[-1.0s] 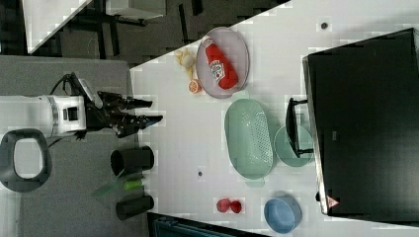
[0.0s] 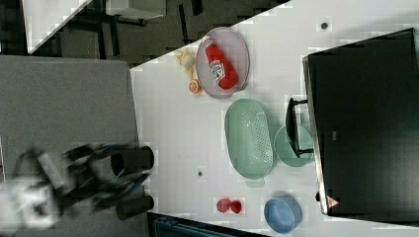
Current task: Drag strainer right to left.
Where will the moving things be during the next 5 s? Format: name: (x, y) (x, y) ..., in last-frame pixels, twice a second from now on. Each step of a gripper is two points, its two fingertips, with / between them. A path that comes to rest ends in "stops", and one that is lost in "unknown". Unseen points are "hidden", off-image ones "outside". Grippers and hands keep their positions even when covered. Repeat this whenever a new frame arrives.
green oval strainer: (249, 139) (249, 139) (248, 139) (247, 139) (242, 139) (237, 138) (222, 139) (208, 140) (200, 141) (192, 141) (180, 140)
black robot gripper: (134, 147)/(150, 174) (171, 138)/(184, 165) (209, 129)/(217, 156) (241, 121)/(246, 148) (238, 124)/(243, 149) (235, 127)/(239, 151) (223, 132)/(226, 155) (208, 132)/(210, 154) (200, 133)/(202, 155) (193, 134)/(195, 157) (181, 131)/(183, 154)

